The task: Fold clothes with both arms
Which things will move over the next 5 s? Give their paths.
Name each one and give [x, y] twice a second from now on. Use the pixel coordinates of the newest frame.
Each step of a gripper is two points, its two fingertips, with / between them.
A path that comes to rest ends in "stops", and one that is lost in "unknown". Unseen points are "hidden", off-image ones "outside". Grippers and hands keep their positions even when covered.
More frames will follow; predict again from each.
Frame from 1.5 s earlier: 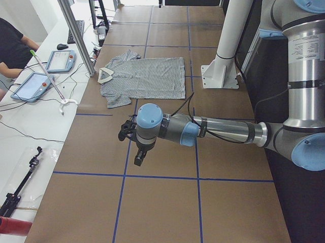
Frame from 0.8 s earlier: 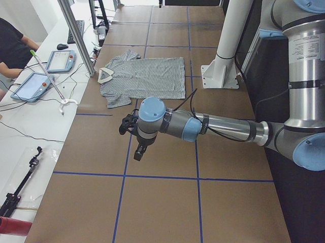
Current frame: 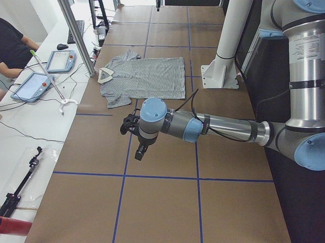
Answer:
robot's left gripper: [140, 157]/[148, 141] [138, 163]/[147, 147] [138, 161]/[147, 145] [139, 159]/[148, 143] [139, 158]/[148, 142] [139, 158]/[148, 142] [139, 157]/[148, 142] [140, 156]/[149, 141] [140, 155]/[150, 139] [140, 153]/[149, 138] [135, 143]/[144, 127]
robot's right gripper: [159, 13]/[158, 10] [147, 25]/[147, 22] [132, 42]/[135, 39] [129, 51]/[132, 47] [129, 52]/[131, 49] [129, 53]/[131, 50] [130, 52]/[130, 51] [129, 57]/[129, 57] [126, 66]/[126, 65] [122, 66]/[122, 66] [121, 64]/[124, 61]

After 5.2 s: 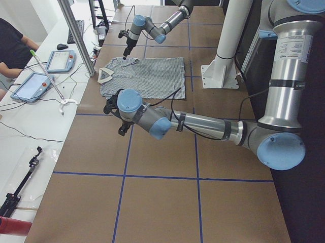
robot's left gripper: [125, 131]/[134, 116] [115, 112]/[122, 98] [108, 108]/[114, 98] [108, 111]/[113, 103] [107, 110]/[112, 104] [107, 109]/[111, 104] [108, 109]/[111, 104] [108, 101]/[108, 101] [118, 91]/[118, 91] [117, 86]/[117, 86] [115, 85]/[115, 85]
robot's right gripper: [125, 61]/[129, 56] [135, 48]/[138, 45] [141, 39]/[143, 37] [142, 38]/[145, 35] [142, 38]/[144, 35] [142, 38]/[145, 35] [142, 38]/[145, 35] [142, 38]/[145, 36] stops

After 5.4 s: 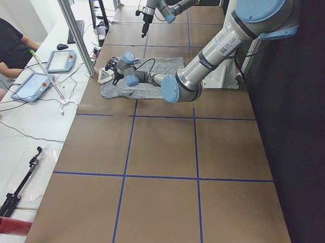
robot's left gripper: [115, 84]/[115, 84] [124, 80]/[127, 74] [142, 85]/[145, 78] [144, 88]/[147, 79] [144, 88]/[147, 79] [144, 88]/[147, 79] [151, 88]/[152, 79] [179, 91]/[178, 83] [187, 99]/[186, 92] [187, 101]/[186, 95] [187, 100]/[186, 97]
robot's right gripper: [143, 39]/[145, 38] [152, 45]/[155, 43] [169, 52]/[173, 49] [178, 58]/[182, 54] [180, 60]/[184, 57] [183, 60]/[183, 59] [184, 58]/[184, 57] stops

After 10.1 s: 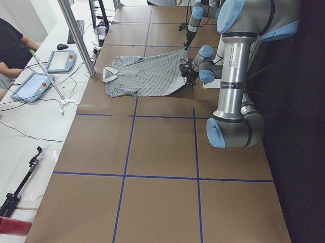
robot's left gripper: [186, 85]/[186, 85] [201, 81]/[201, 81] [198, 78]/[198, 78] [169, 79]/[169, 79] [145, 86]/[145, 86] [136, 93]/[136, 93] [132, 95]/[132, 95] [131, 95]/[131, 95] [131, 97]/[131, 94] [134, 92]/[133, 89] [135, 92]/[135, 89]
robot's right gripper: [186, 51]/[186, 51] [193, 46]/[194, 46] [190, 45]/[190, 45] [167, 49]/[167, 49] [147, 50]/[147, 50] [136, 52]/[136, 52] [133, 54]/[133, 54] [133, 55]/[133, 55] [133, 55]/[133, 55] [141, 53]/[144, 51] [155, 55]/[158, 53]

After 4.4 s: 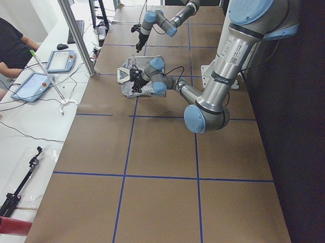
striped polo shirt: [142, 76] [142, 76] [142, 76] [142, 76] [142, 76] [146, 74] [152, 72] [166, 69] [176, 67] stops
robot's left gripper: [133, 92]/[133, 89] [135, 92]/[135, 89] [135, 92]/[135, 89] [135, 92]/[135, 89] [135, 92]/[134, 89] [135, 91]/[134, 88] [136, 87]/[136, 84] [145, 78]/[145, 74] [160, 79]/[159, 74] [172, 86]/[170, 80] [175, 87]/[172, 82]
robot's right gripper: [139, 54]/[141, 52] [153, 55]/[157, 53] [159, 57]/[162, 55] [159, 58]/[162, 56] [159, 58]/[162, 57] [161, 56]/[161, 56] [179, 51]/[179, 50] [200, 47]/[201, 47] [192, 47]/[196, 42] [179, 44]/[185, 39] [177, 45]/[183, 40]

